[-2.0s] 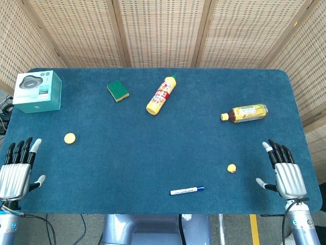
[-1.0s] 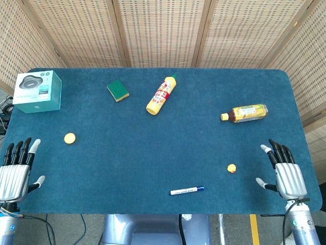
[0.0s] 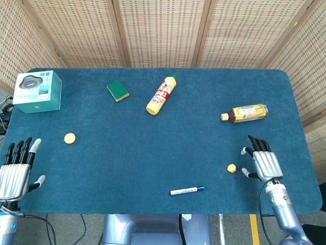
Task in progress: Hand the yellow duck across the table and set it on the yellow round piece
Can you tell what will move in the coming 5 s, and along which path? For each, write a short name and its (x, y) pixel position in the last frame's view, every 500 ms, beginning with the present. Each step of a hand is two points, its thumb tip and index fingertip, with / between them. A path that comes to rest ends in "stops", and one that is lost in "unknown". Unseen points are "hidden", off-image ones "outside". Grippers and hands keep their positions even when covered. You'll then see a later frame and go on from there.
small yellow duck: (232, 168) (232, 168) (232, 168) (232, 168) (232, 168) (229, 168) (223, 166) (208, 160) (175, 158) (150, 155) (141, 153)
right hand: (243, 169)/(242, 153) (240, 173)/(238, 158) (238, 174)/(236, 160) (236, 174)/(235, 162) (234, 174)/(233, 163) (231, 173)/(230, 163) (225, 172)/(224, 161) (210, 166)/(208, 156) (177, 163)/(174, 153) (152, 160)/(148, 150) (145, 159)/(141, 146)

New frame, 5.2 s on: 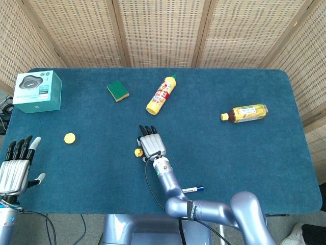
small yellow duck: (139, 153) (141, 154) (141, 154) (141, 154) (141, 154) (141, 154) (141, 154) (141, 154) (141, 154) (141, 156) (142, 159)
left hand: (44, 175)/(39, 138) (45, 176)/(40, 139) (48, 176)/(44, 140) (58, 172)/(58, 135) (85, 163)/(91, 131) (111, 160)/(121, 138) (126, 159)/(134, 143) (132, 160)/(140, 144) (136, 162)/(143, 147) (137, 163)/(143, 151) (137, 164)/(142, 154)
right hand: (144, 159)/(140, 144) (157, 158)/(151, 138) (209, 165)/(207, 136) (246, 173)/(250, 138) (256, 174)/(264, 140) (260, 173)/(270, 138) (262, 172)/(273, 138) (265, 170)/(278, 136) (267, 169)/(280, 135) stops

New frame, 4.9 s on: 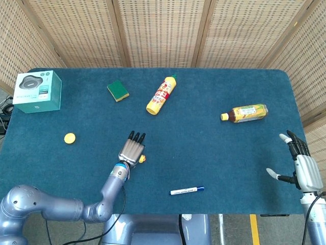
small yellow duck: (142, 159) (142, 159) (141, 159) (141, 158) (123, 140) (89, 133) (75, 134) (69, 136) stops
left hand: (137, 164)/(142, 154) (138, 164)/(145, 150) (139, 163)/(145, 151) (139, 163)/(144, 156) (121, 147)/(125, 137) (88, 139)/(91, 130) (74, 139)/(76, 130) (68, 142)/(70, 132) (66, 143)/(68, 132) (68, 143)/(72, 125) (69, 139)/(75, 110)

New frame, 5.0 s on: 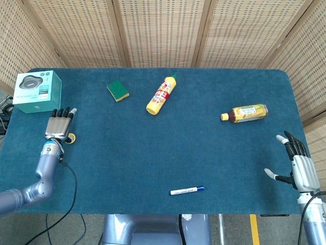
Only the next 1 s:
left hand: (69, 139)/(75, 110) (80, 136)/(82, 102) (56, 170)/(53, 133)

